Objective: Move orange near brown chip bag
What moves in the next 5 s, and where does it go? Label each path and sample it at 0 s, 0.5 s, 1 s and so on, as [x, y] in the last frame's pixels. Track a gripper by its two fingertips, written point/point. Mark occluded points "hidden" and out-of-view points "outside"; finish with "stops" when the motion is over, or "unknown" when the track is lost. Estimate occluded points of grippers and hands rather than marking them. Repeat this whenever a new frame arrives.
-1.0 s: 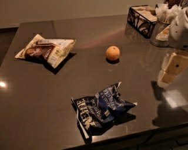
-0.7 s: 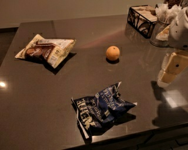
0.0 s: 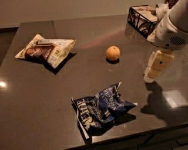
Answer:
orange: [113, 53] [113, 53] [113, 53] [113, 53] [113, 53] [113, 53] [111, 54] [106, 53] [92, 52] [82, 55] [76, 59]
robot gripper: [148, 80]/[148, 39] [138, 75]/[141, 38] [127, 69]/[134, 37] [119, 65]/[128, 37] [114, 64]/[123, 39] [110, 63]/[118, 41] [108, 61]/[114, 46] [104, 59]/[107, 49] [91, 58]/[94, 47] [80, 61]/[84, 50] [74, 64]/[77, 54]

